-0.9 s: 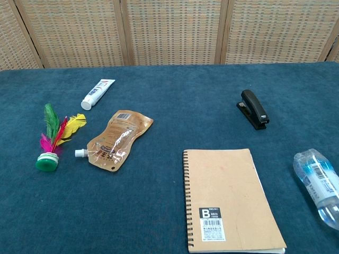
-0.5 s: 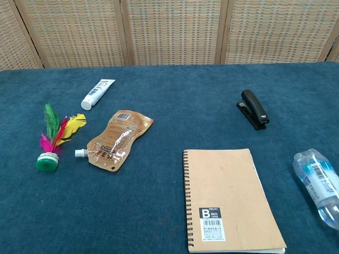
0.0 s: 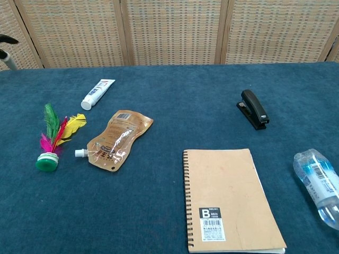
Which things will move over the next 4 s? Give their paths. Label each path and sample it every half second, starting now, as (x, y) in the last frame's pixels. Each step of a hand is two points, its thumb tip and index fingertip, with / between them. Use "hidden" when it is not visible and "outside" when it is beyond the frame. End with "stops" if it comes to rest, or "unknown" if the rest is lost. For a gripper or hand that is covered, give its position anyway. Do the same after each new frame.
colorful feather shuttlecock: (56, 138) (56, 138) (57, 138) (62, 135) (51, 115) (51, 112) (53, 111) (48, 112) (47, 111)
five-fingered robot hand: (0, 94)/(15, 69) (40, 127)/(63, 105) (45, 119)/(58, 107) (46, 114)/(53, 109) (33, 91)/(39, 87) (31, 86)/(37, 82) (35, 89)/(52, 78) (29, 103)/(91, 60) outside

